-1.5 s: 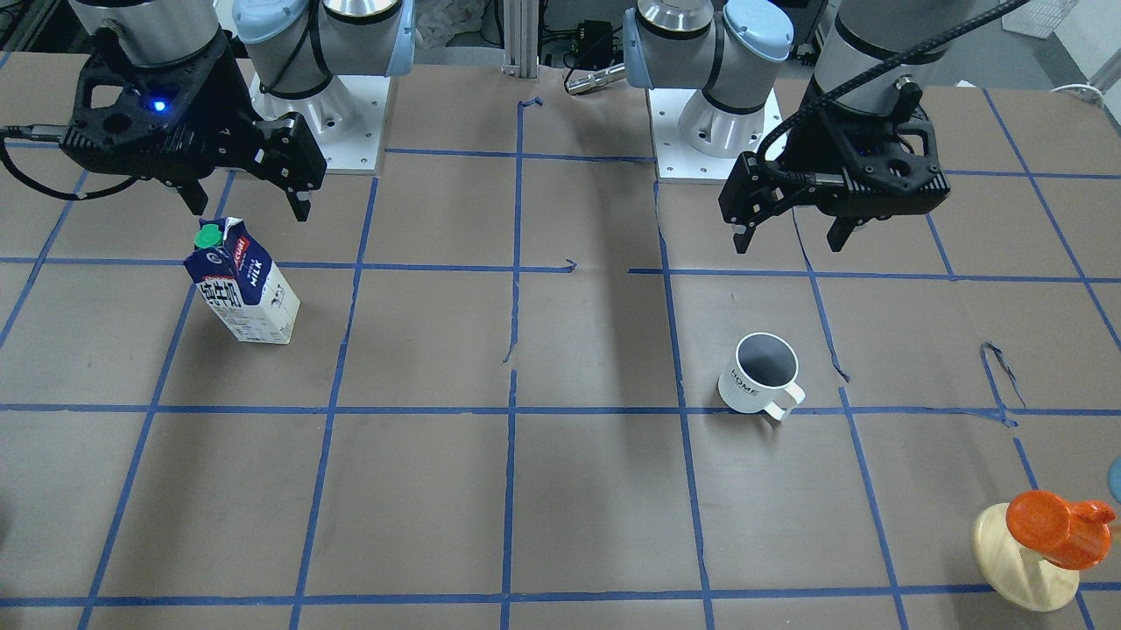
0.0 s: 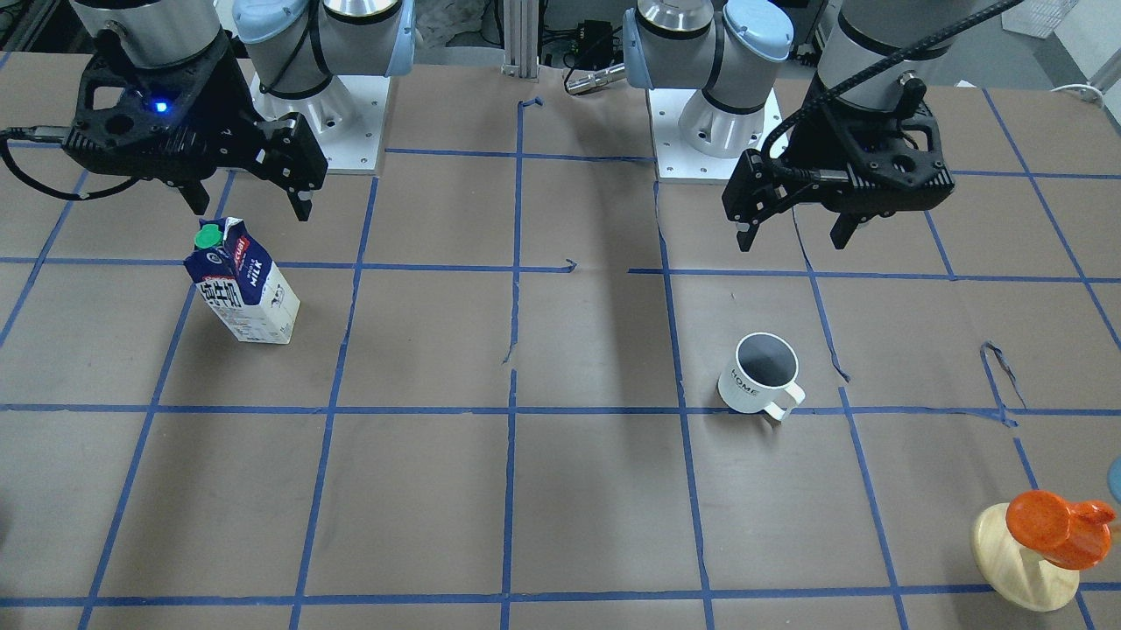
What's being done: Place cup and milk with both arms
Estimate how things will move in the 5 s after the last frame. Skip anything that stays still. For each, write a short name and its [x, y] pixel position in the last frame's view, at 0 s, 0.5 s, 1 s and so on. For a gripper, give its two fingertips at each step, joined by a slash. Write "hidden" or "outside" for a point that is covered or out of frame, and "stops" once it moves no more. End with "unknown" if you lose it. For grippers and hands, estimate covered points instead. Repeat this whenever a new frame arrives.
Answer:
blue and white milk carton: [243, 283] [243, 283] [243, 283] [243, 283] [243, 283] [243, 283] [243, 283] [242, 285] [239, 287] [263, 290] [289, 294]
white mug: [760, 374] [760, 374] [760, 374] [760, 374] [760, 374] [760, 374] [760, 374] [760, 374] [760, 374] [704, 370] [643, 365]
robot's left gripper: [826, 246]/[742, 248] [826, 245]/[742, 247] [827, 243]/[742, 245] [824, 245]/[740, 247] [838, 259]/[757, 262] [868, 310]/[797, 310] [835, 346]/[773, 345] [814, 359]/[766, 357] [796, 370]/[777, 370] [785, 373]/[783, 374] [708, 370]/[705, 371]
robot's right gripper: [303, 215]/[209, 208] [304, 215]/[210, 208] [304, 215]/[210, 208] [305, 215]/[211, 208] [266, 223]/[172, 221] [221, 229]/[135, 234] [235, 233]/[162, 236] [253, 242]/[186, 241] [237, 249]/[203, 248] [221, 252]/[187, 251] [235, 253]/[200, 252]

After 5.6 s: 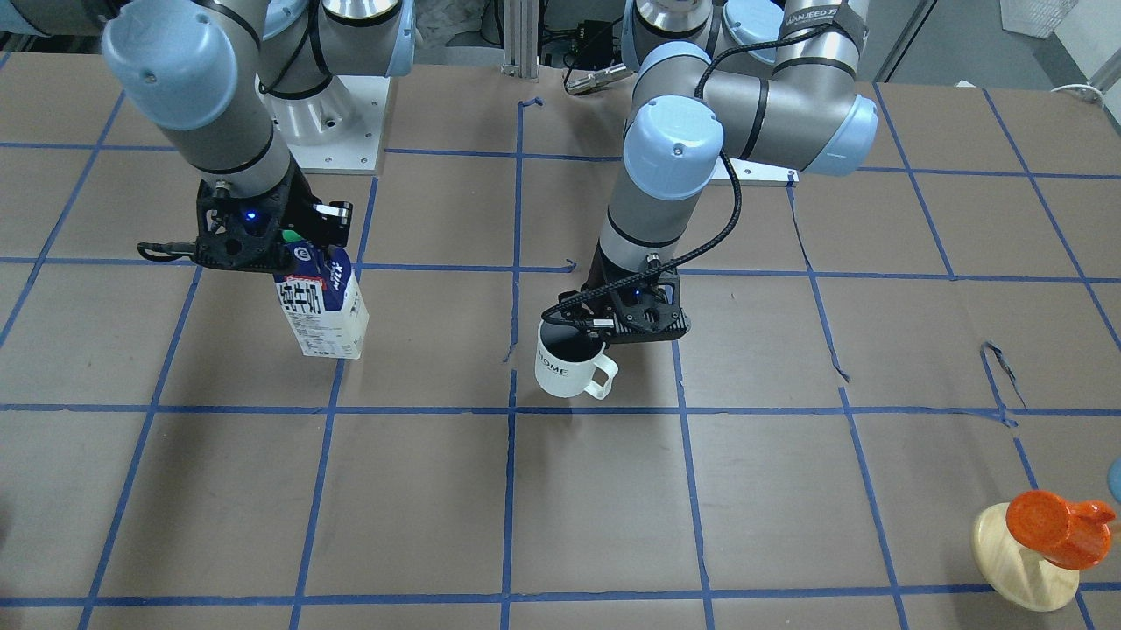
blue and white milk carton: [320, 297] [334, 305] [348, 313] [366, 334] [398, 359] [437, 364] [452, 371] stops
white mug: [571, 359] [554, 375] [538, 391] [529, 399] stops
robot's left gripper: [599, 343]/[596, 343] [579, 370]/[576, 371] [562, 382]/[559, 382] [554, 391]/[550, 391] [606, 389]/[556, 390] [737, 379]/[664, 374] [791, 336]/[710, 328] [819, 296]/[733, 290] [825, 265]/[740, 260] stops
robot's right gripper: [328, 251]/[293, 249] [366, 254]/[331, 251] [368, 256]/[333, 253] [366, 293]/[329, 290] [404, 312]/[368, 309] [452, 324]/[417, 320] [468, 335]/[434, 332] [476, 339]/[420, 335] [448, 309]/[371, 303] [324, 227]/[226, 226] [292, 220]/[196, 221]

